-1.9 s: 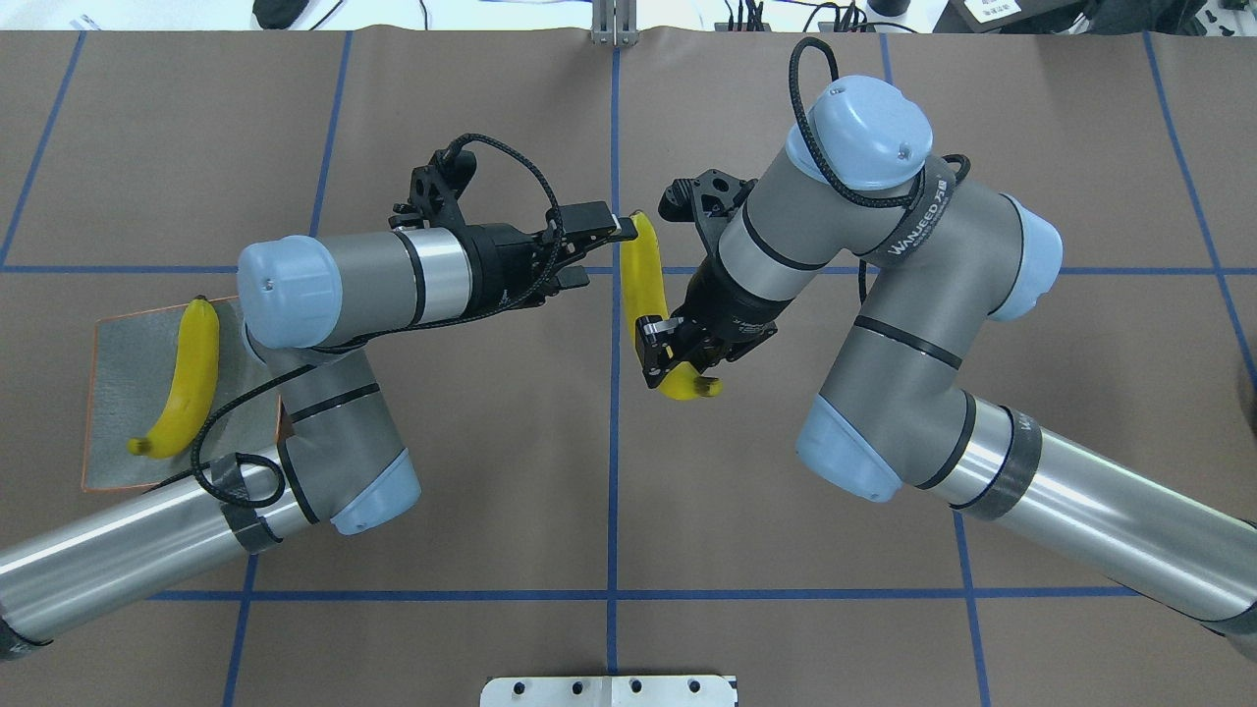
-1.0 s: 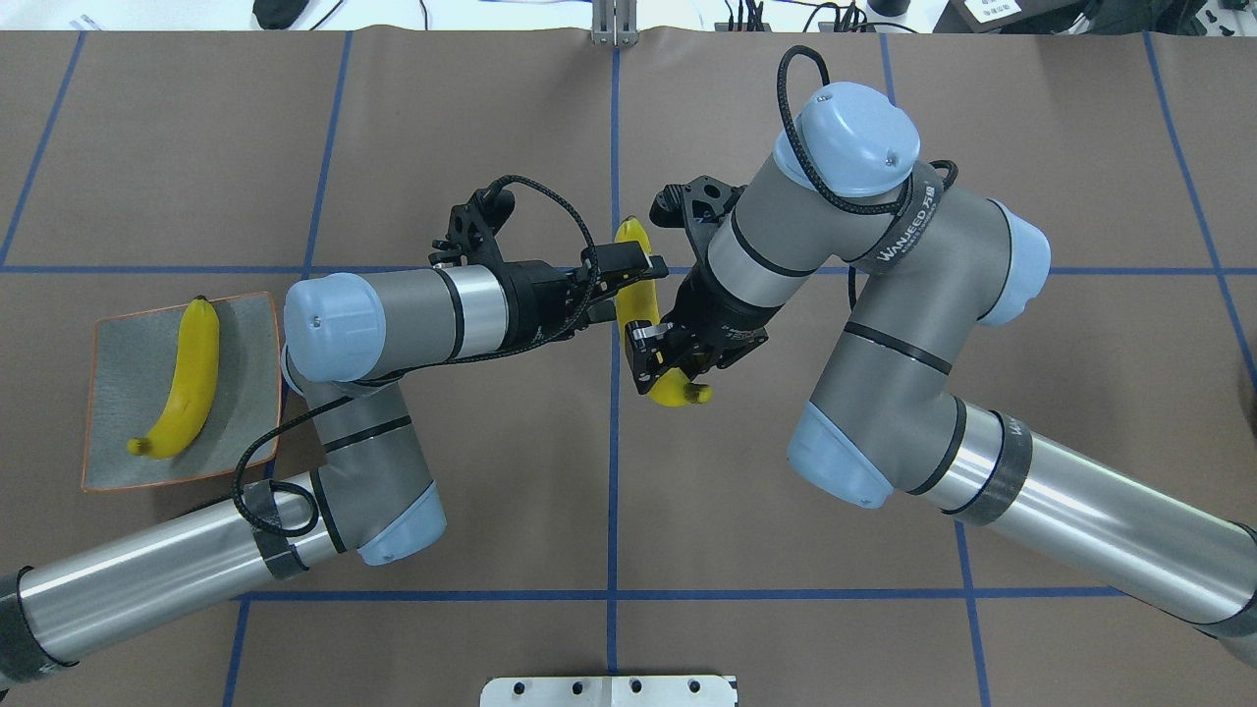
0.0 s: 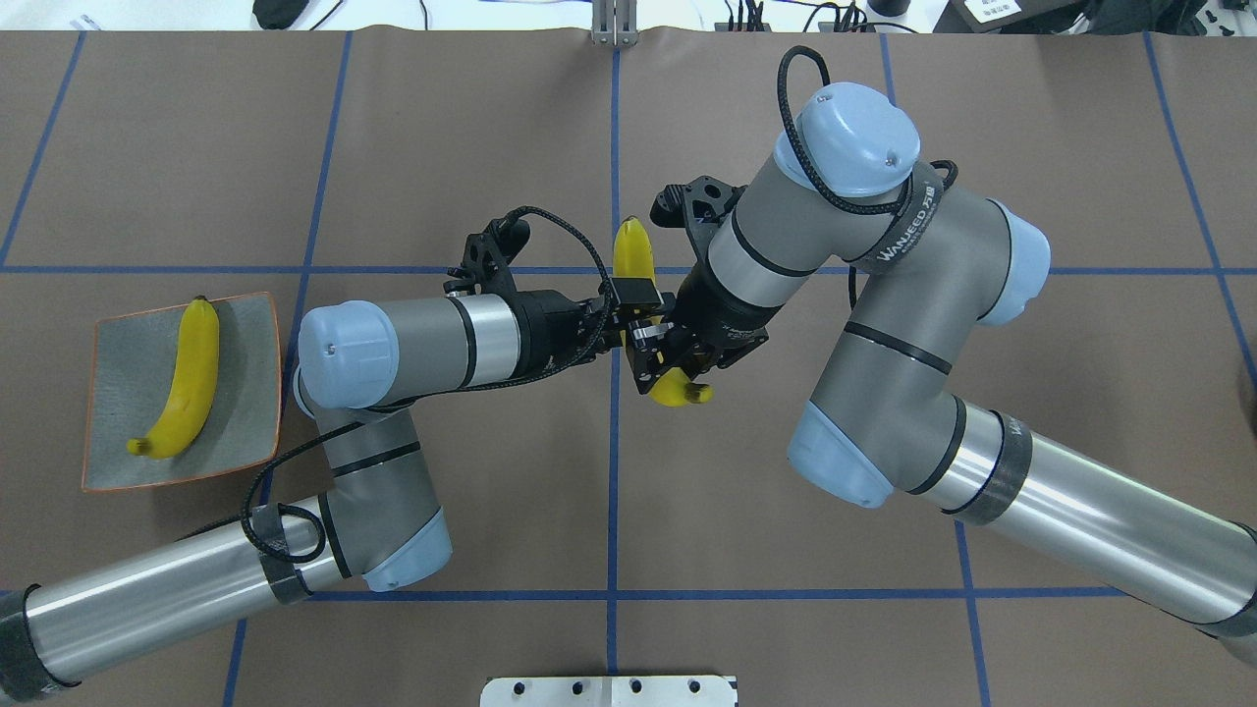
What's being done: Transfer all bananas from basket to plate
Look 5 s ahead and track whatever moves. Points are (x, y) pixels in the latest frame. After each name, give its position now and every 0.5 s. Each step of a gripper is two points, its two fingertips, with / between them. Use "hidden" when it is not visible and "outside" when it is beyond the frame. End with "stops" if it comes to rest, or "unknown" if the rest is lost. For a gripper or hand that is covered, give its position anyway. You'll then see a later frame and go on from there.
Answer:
yellow banana: (644, 318) (643, 317) (641, 315) (637, 315) (626, 310) (602, 286) (566, 244) (429, 206) (293, 251) (232, 302) (223, 325)
robot's left gripper: (635, 331)/(674, 302) (645, 328)/(669, 310) (646, 328)/(668, 312) (643, 330)/(664, 314) (631, 328)/(652, 312) (611, 310)/(632, 294) (566, 265)/(587, 248) (426, 227)/(447, 210) (294, 278)/(313, 264) (233, 326)/(253, 315) (222, 347)/(242, 336)
robot's right gripper: (644, 387)/(676, 383) (644, 388)/(676, 384) (623, 380)/(691, 377) (614, 364)/(693, 364) (617, 357)/(698, 359) (664, 335)/(744, 342) (754, 277)/(831, 291) (824, 255)/(897, 262) (839, 256)/(912, 262) stops

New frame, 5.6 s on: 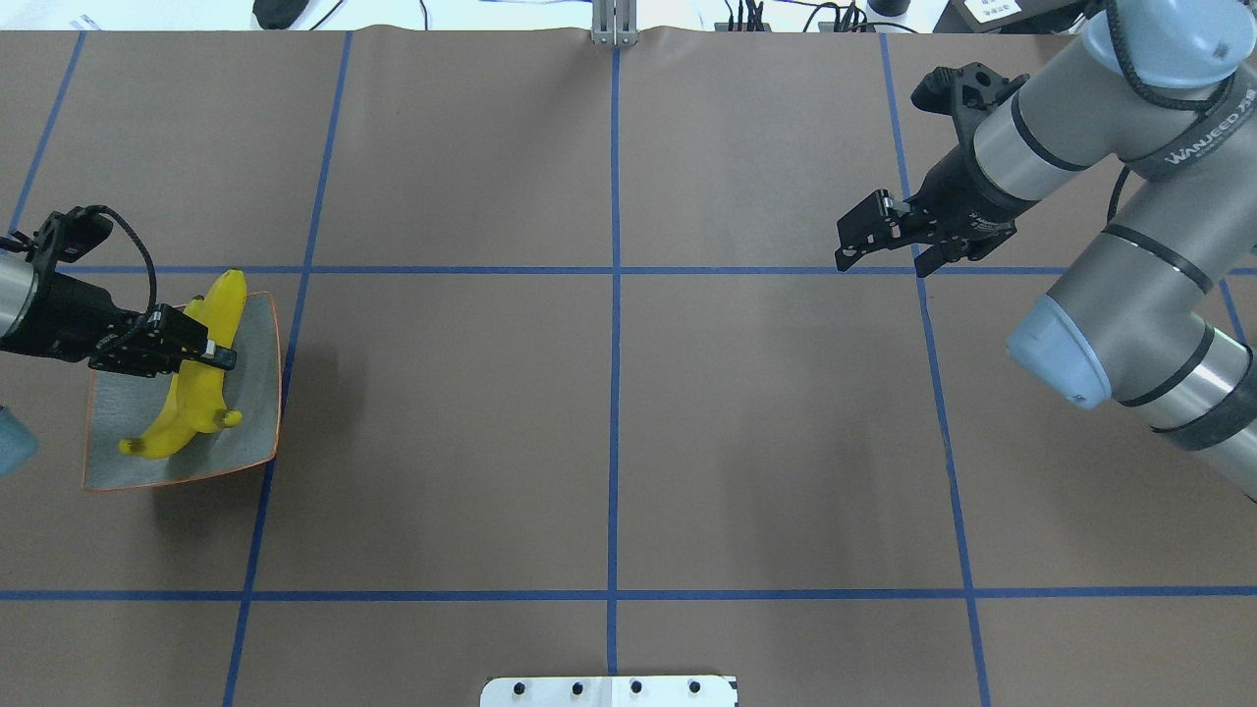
yellow banana: (212, 353) (211, 367) (210, 380) (208, 393) stops
robot's left gripper: (215, 371)/(235, 362) (196, 374)/(235, 358) (188, 357)/(232, 338) (185, 241)/(235, 210) (131, 164)/(193, 144) (107, 153)/(174, 140) (112, 151)/(179, 139) (122, 147)/(188, 135) stops
robot's right gripper: (841, 264)/(914, 269) (839, 264)/(912, 269) (850, 253)/(923, 259) (925, 204)/(1002, 207) (1077, 187)/(1157, 171) outside outside outside outside outside outside

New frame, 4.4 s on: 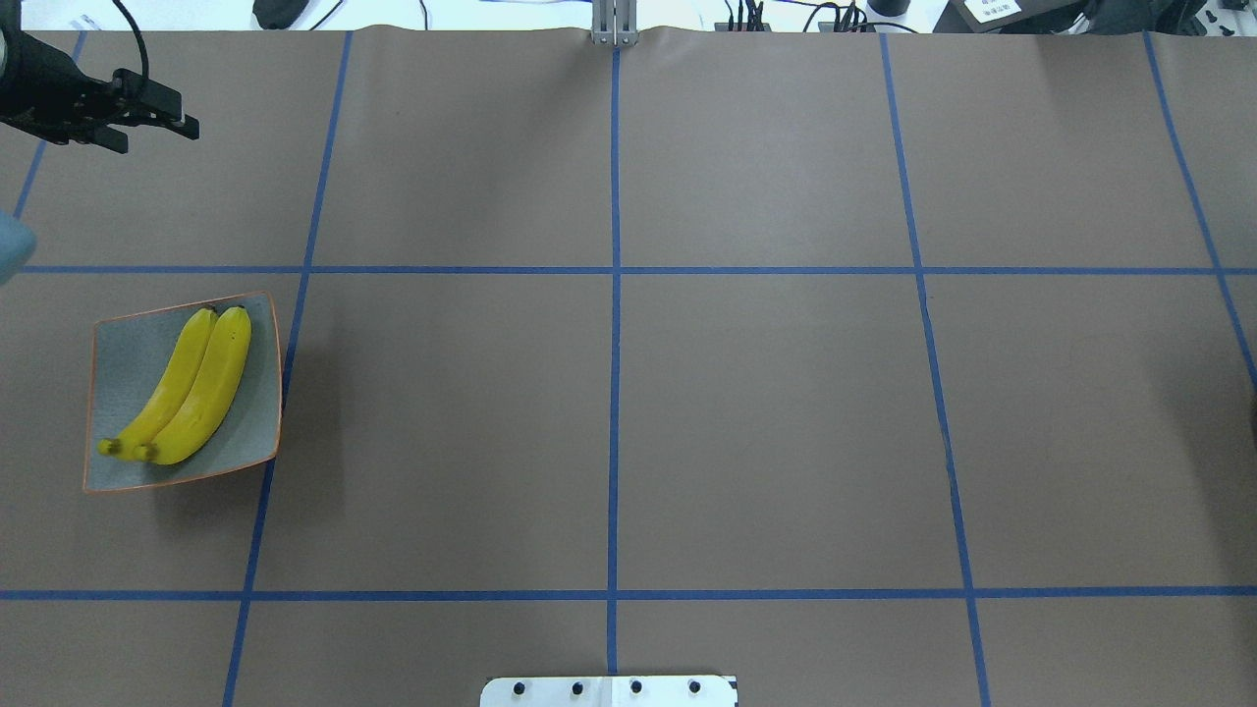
bright yellow banana: hidden hidden hidden hidden hidden hidden hidden hidden hidden (964, 218) (807, 267)
robot's left gripper: (127, 143)/(193, 132) (128, 144)/(194, 133) (130, 141)/(197, 130) (132, 140)/(198, 128) (133, 139)/(199, 128) (134, 140)/(200, 129) (134, 144)/(200, 132) (159, 157)/(224, 145) (241, 157)/(305, 136) (315, 159)/(371, 128) (424, 184)/(475, 147)
robot's right gripper: outside outside outside outside outside outside outside outside (1235, 227)/outside (989, 275)/(1018, 269) (786, 343)/(820, 343)

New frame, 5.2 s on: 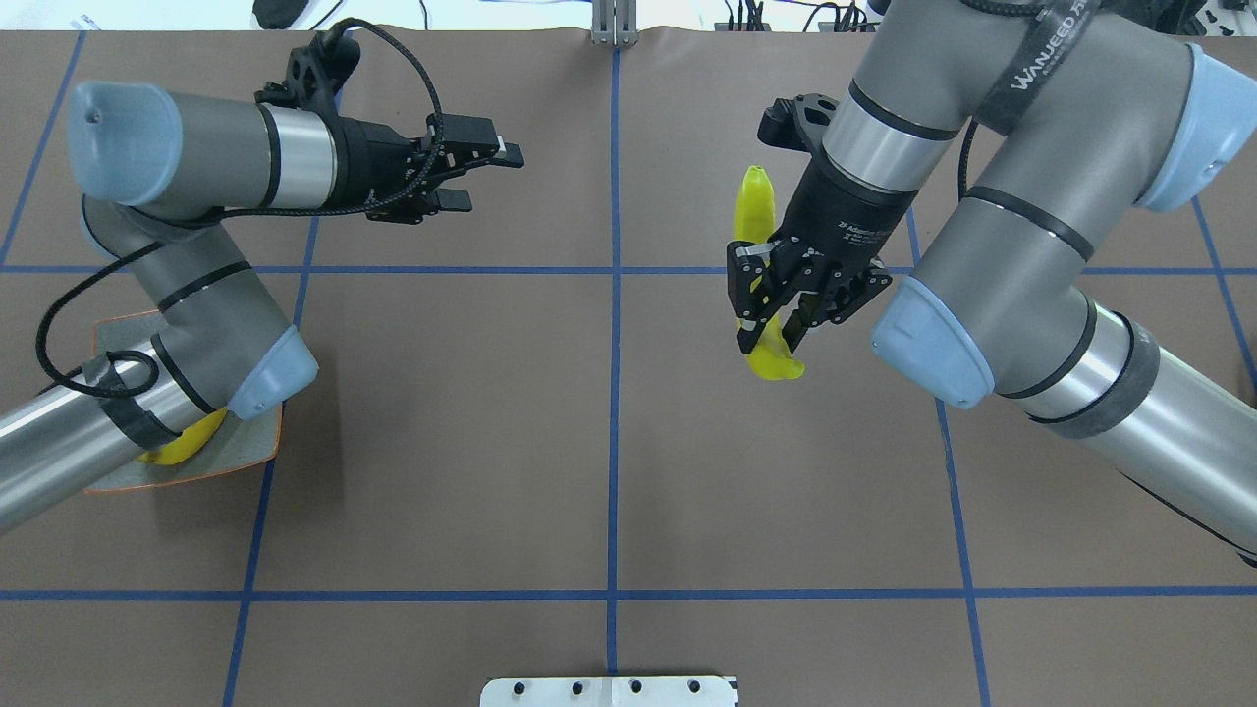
bright yellow banana: (758, 277) (697, 277) (681, 285) (675, 291) (674, 297) (671, 303) (668, 304) (666, 306) (664, 308) (656, 318) (642, 313)
robot's left gripper: (468, 198)/(516, 158) (549, 217)/(595, 175) (592, 237)/(635, 195) (623, 280)/(666, 243) (638, 300)/(682, 265) (655, 298)/(693, 267) (664, 300)/(695, 275) (674, 305)/(695, 289) (670, 305)/(689, 289) (661, 313)/(679, 298) (647, 313)/(665, 299)
robot's right gripper: (749, 348)/(784, 349) (684, 348)/(720, 350) (665, 362)/(700, 362) (664, 365)/(699, 365) (662, 372)/(698, 372) (660, 377)/(696, 377) (657, 378)/(693, 378) (661, 377)/(699, 378) (631, 358)/(722, 368) (640, 321)/(731, 338) (711, 255)/(802, 281)

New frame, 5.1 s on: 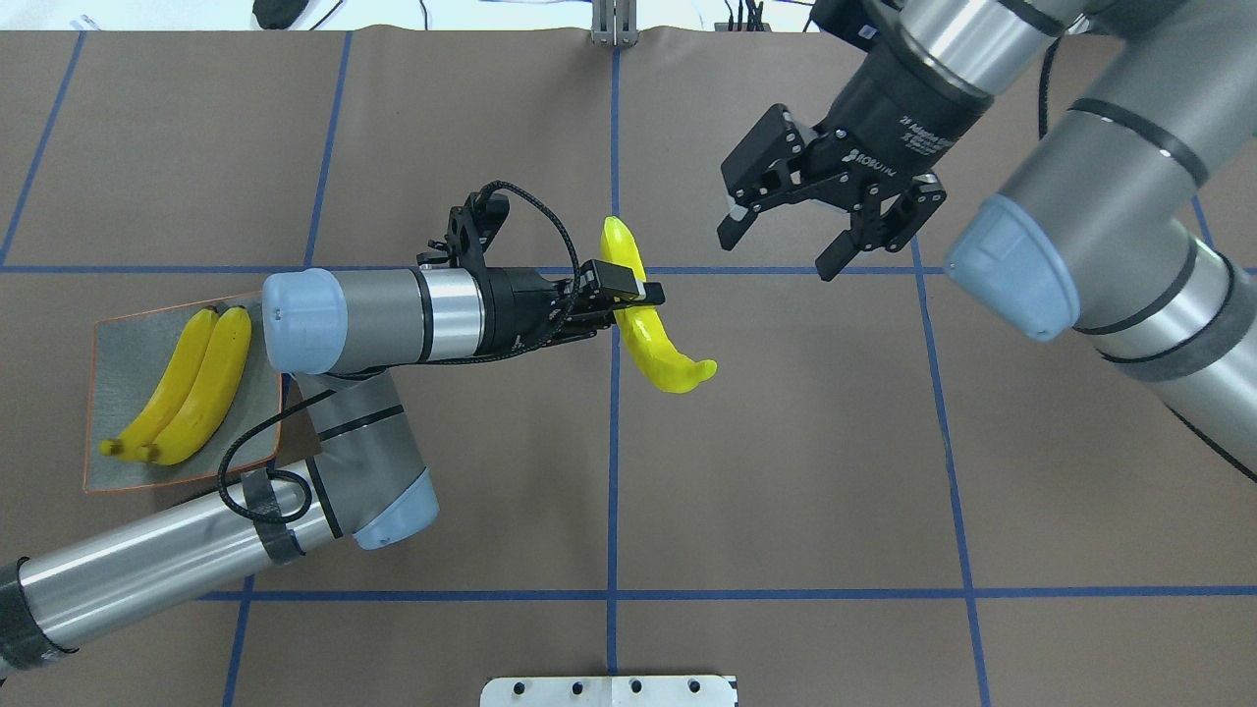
bright yellow banana: (640, 312) (534, 237) (388, 211) (266, 247) (246, 288) (227, 328) (221, 356) (222, 368) (226, 377) (245, 394) (230, 399)
robot's left gripper: (642, 307)/(661, 293) (547, 240)/(564, 224) (399, 218)/(415, 203) (289, 253)/(304, 245) (243, 302)/(256, 297) (231, 337)/(244, 334) (234, 357)/(248, 354) (239, 370)/(253, 366) (240, 376)/(254, 372) (230, 376)/(255, 370) (221, 372)/(255, 362)
robot's right gripper: (728, 244)/(817, 272) (849, 190)/(934, 209) (915, 201)/(998, 205) (937, 212)/(1019, 214) (947, 222)/(1029, 222) (947, 220)/(1029, 221) (946, 224)/(1028, 224) (942, 231)/(1023, 230) (938, 236)/(1019, 235) stops

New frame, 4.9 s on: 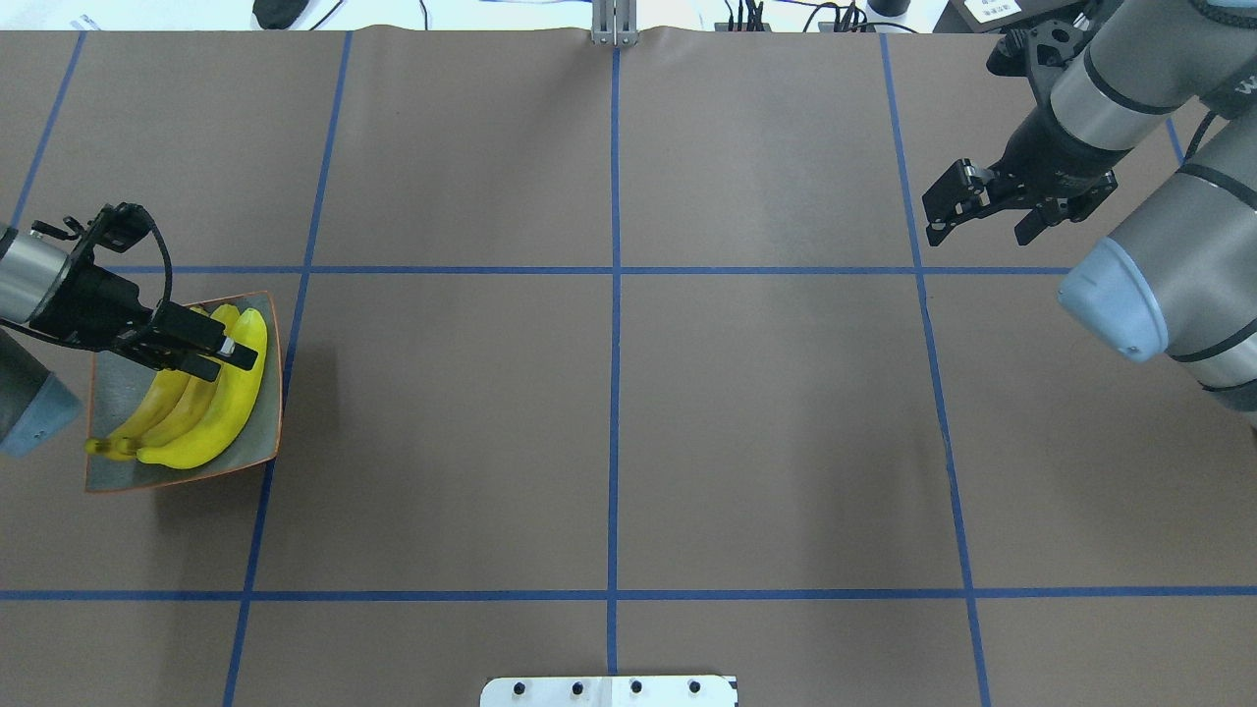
robot's left gripper: (221, 373)/(255, 364) (235, 310)/(273, 292) (250, 200)/(288, 162) (186, 118)/(224, 80) (102, 94)/(164, 82) (92, 99)/(161, 91) (94, 109)/(163, 102) (106, 116)/(174, 110) (117, 117)/(185, 111) (130, 118)/(197, 113) (140, 116)/(207, 111)
robot's right gripper: (933, 240)/(1014, 238) (932, 238)/(1013, 236) (944, 226)/(1026, 225) (1017, 209)/(1104, 203) (1198, 225)/outside outside outside outside outside outside outside

